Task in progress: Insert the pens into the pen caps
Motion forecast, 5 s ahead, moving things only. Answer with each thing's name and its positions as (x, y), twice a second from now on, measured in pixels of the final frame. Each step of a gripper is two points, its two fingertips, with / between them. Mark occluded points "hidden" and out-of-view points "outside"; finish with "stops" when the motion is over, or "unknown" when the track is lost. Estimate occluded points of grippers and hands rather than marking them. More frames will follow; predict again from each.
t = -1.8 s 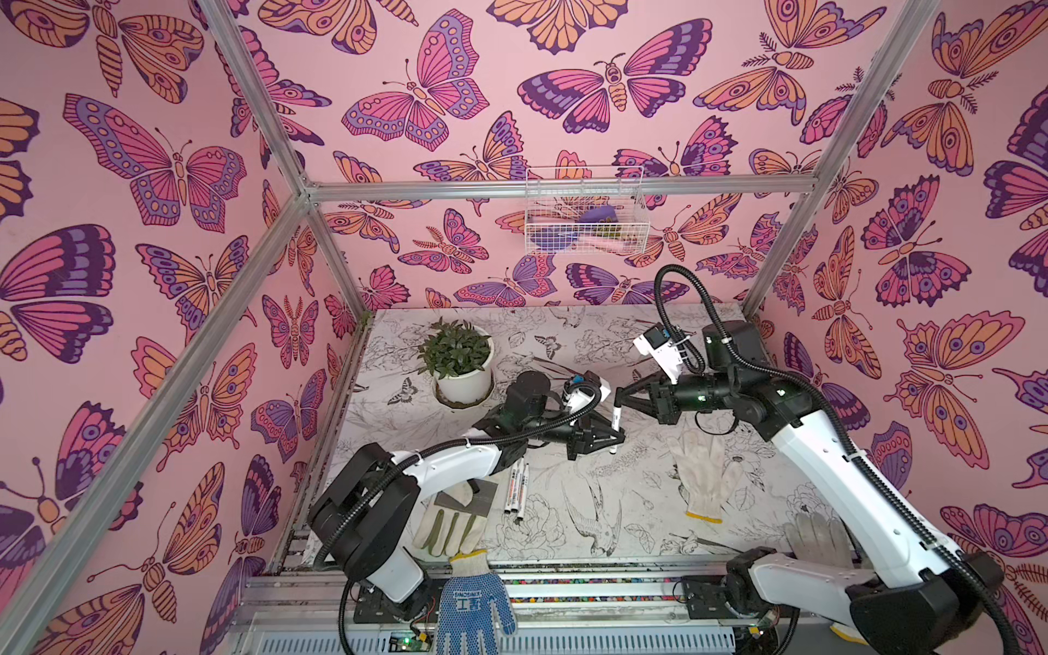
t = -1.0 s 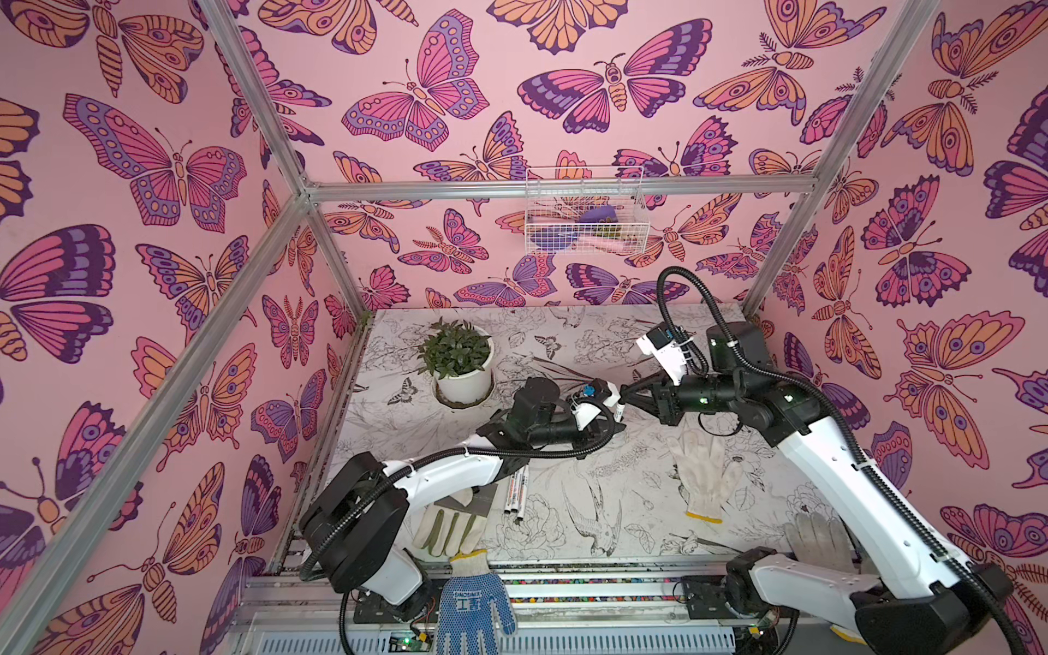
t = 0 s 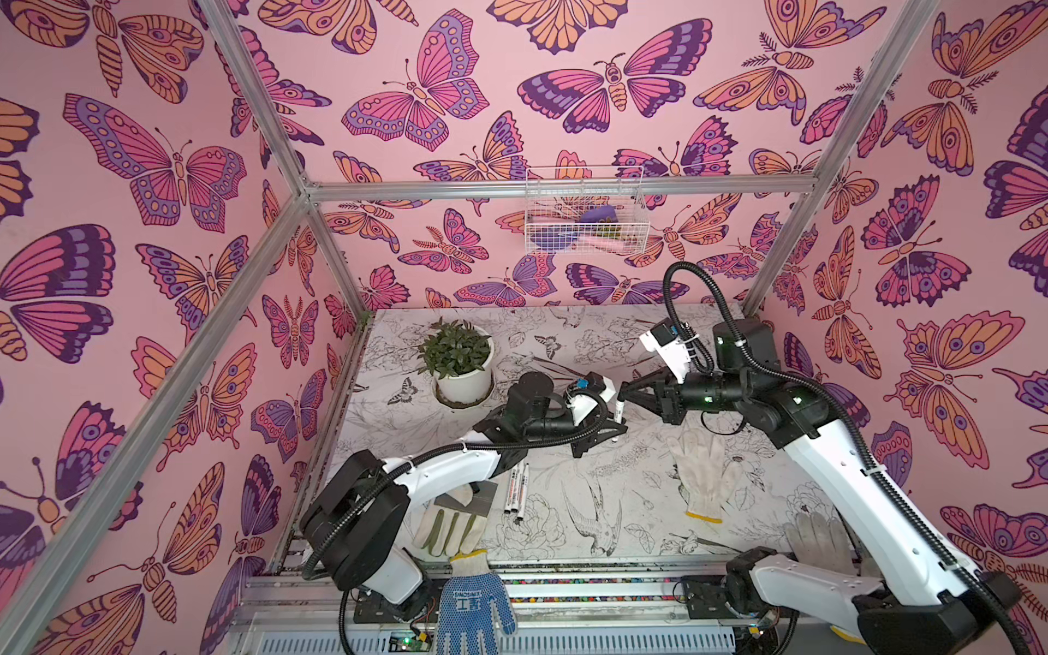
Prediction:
white marker pen: (617, 421) (617, 423) (616, 418) (614, 412) (615, 416) (617, 414) (616, 408) (613, 402) (611, 397) (612, 395) (619, 403)
left gripper: (627, 426)/(626, 432) (626, 431)/(624, 437) (623, 424)/(622, 431) (621, 417)/(620, 424) (623, 421)/(622, 428) (626, 418)/(624, 426) (624, 412)/(623, 420) (619, 409)/(617, 416) (614, 409)/(610, 416) (611, 409)/(607, 416) (623, 412)/(618, 419)

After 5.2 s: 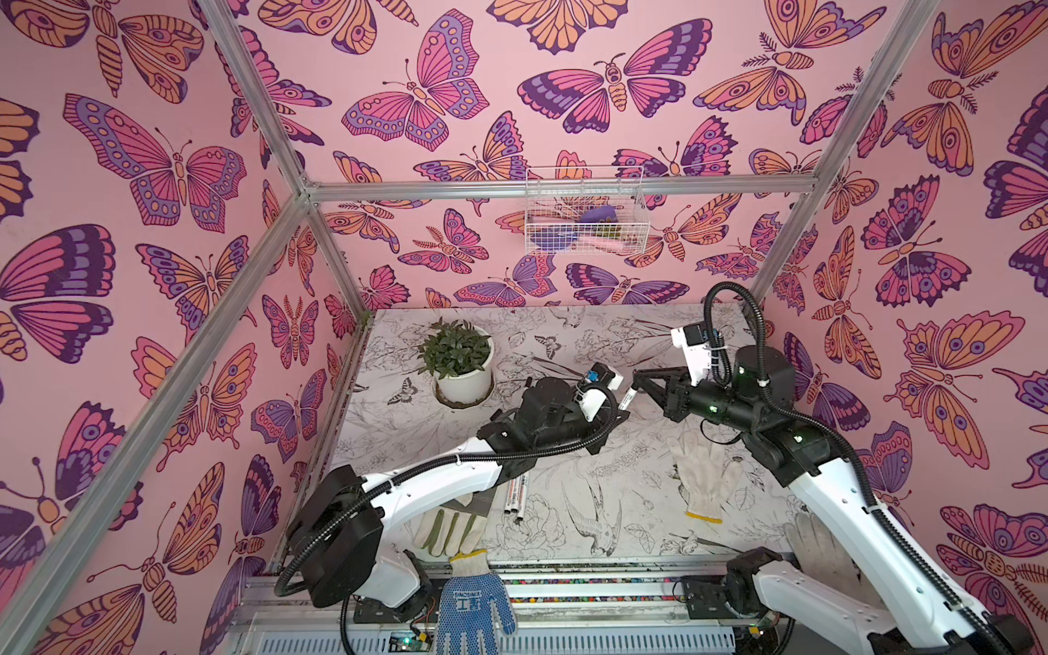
white marker pen: (622, 408) (616, 402) (614, 395) (604, 402) (586, 415) (579, 420) (581, 428) (586, 433) (585, 427) (585, 420) (594, 410)
black pen cap: (635, 385) (628, 380) (627, 373) (618, 380) (597, 394) (587, 401) (590, 408) (596, 414) (594, 406) (593, 399) (601, 386)
left gripper: (629, 413)/(624, 421) (621, 411)/(616, 418) (617, 406)/(612, 413) (608, 412)/(604, 418) (591, 424)/(586, 429) (585, 427)/(580, 432) (586, 433)/(581, 438) (589, 439)/(585, 443) (589, 433)/(585, 438) (589, 427)/(585, 432) (602, 413)/(598, 419)
right gripper: (634, 375)/(634, 382) (629, 374)/(628, 382) (627, 370)/(627, 378) (616, 375)/(617, 384) (595, 390)/(597, 398) (585, 397)/(587, 406) (589, 405)/(590, 413) (594, 410)/(596, 418) (593, 403)/(594, 411) (591, 396)/(593, 404) (599, 379)/(599, 388)

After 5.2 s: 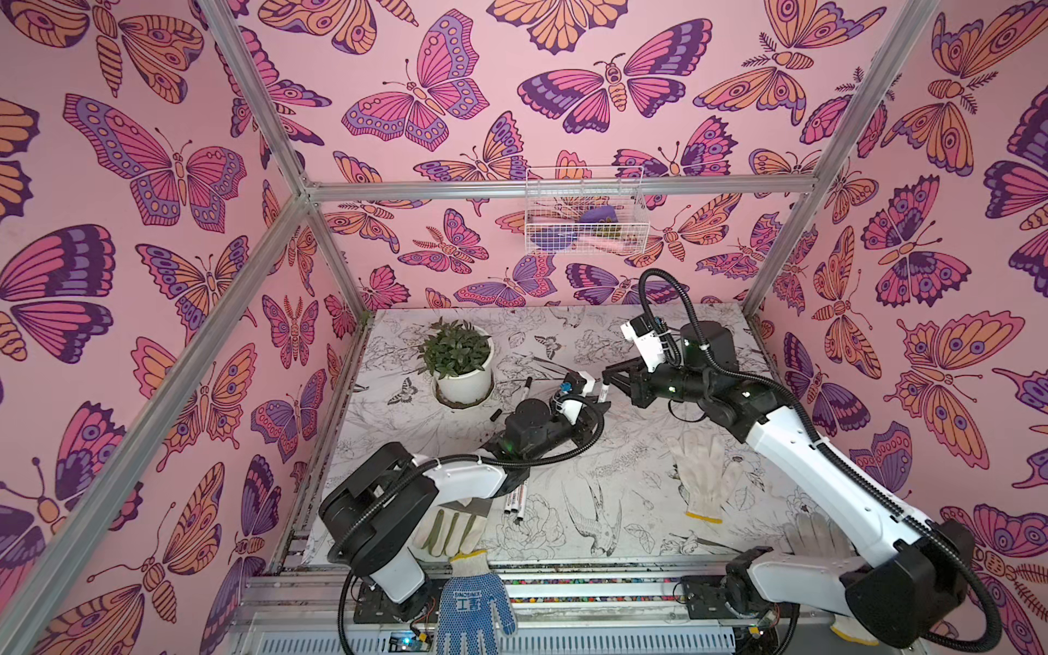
white marker pen: (599, 406) (608, 411) (582, 409) (557, 407) (545, 407) stops
black pen cap: (606, 380) (609, 385) (583, 385) (557, 386) (545, 386) stops
left gripper: (608, 406)/(604, 413) (619, 411)/(614, 418) (592, 413)/(585, 417) (565, 415)/(556, 416) (551, 417)/(541, 417) (550, 417)/(538, 417) (550, 411)/(536, 411) (545, 397)/(529, 399) (534, 434)/(520, 435) (523, 471)/(511, 472) (523, 482)/(513, 482)
right gripper: (603, 372)/(603, 380) (604, 378)/(604, 385) (614, 372)/(614, 378) (623, 365)/(624, 372) (627, 363)/(629, 369) (627, 364)/(629, 370) (628, 365)/(630, 372) (625, 369)/(625, 375) (614, 379)/(614, 385) (604, 389)/(604, 396) (599, 393)/(599, 400)

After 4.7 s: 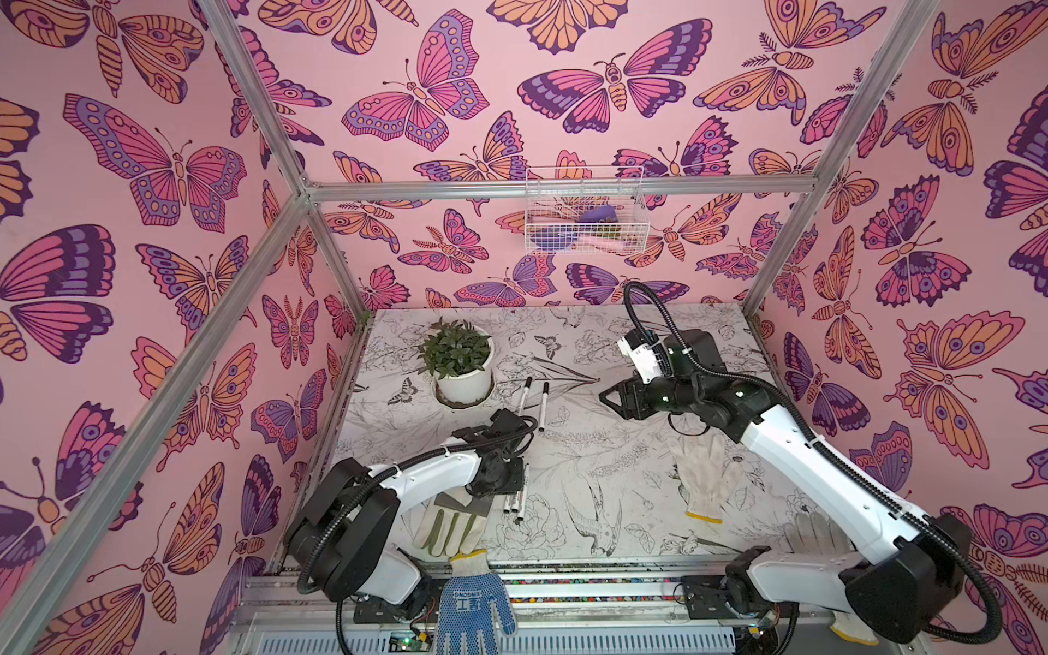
white marker pen: (513, 485) (520, 474) (548, 441) (582, 399) (591, 403) (588, 398) (589, 396) hidden hidden hidden hidden
left gripper: (519, 486)/(508, 486) (526, 479)/(517, 479) (552, 447)/(546, 449) (586, 404)/(582, 410) (596, 404)/(593, 411) (598, 401)/(593, 408) (601, 398)/(596, 404) (507, 425)/(502, 430) (460, 446)/(456, 451) (457, 456)/(452, 461) (465, 460)/(460, 465)
right gripper: (599, 393)/(599, 400) (599, 393)/(599, 400) (592, 394)/(593, 402) (580, 394)/(583, 403) (576, 383)/(578, 390) (575, 377)/(577, 385) (578, 375)/(580, 383) (528, 438)/(533, 445) (501, 475)/(508, 482) (497, 467)/(504, 473) (505, 443)/(512, 450)

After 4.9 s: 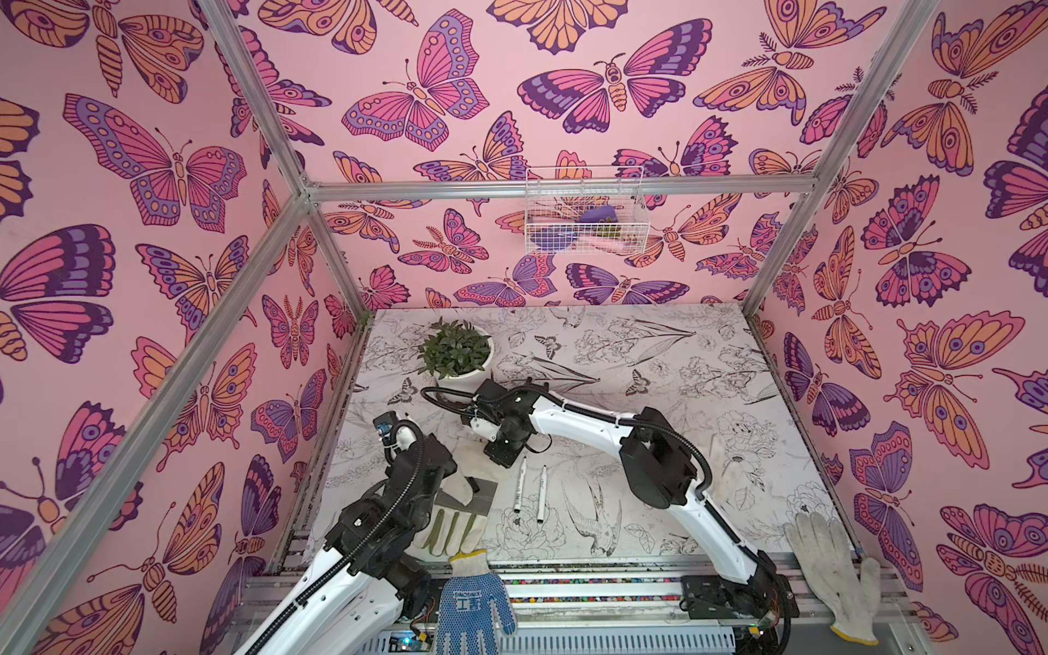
white marker pen: hidden (521, 434) (541, 423) (557, 415) (559, 414) (560, 414) (560, 413) (567, 404) stops
black pen cap: (498, 463) (555, 380) (564, 362) (557, 371) (560, 370) (562, 375) (562, 376) (567, 368) (575, 357) stops
left gripper: (454, 465)/(449, 470) (510, 439)/(507, 447) (553, 421)/(551, 429) (570, 415)/(567, 423) (571, 414)/(568, 422) (571, 414)/(568, 422) (571, 413)/(568, 421) (580, 402)/(577, 410) stops
right gripper: (493, 460)/(501, 467) (551, 376)/(554, 382) (560, 356)/(560, 364) (552, 364)/(552, 372) (555, 364)/(555, 371) (558, 369)/(558, 375) (558, 370)/(558, 377) (562, 361)/(562, 370) (570, 351)/(571, 360) stops

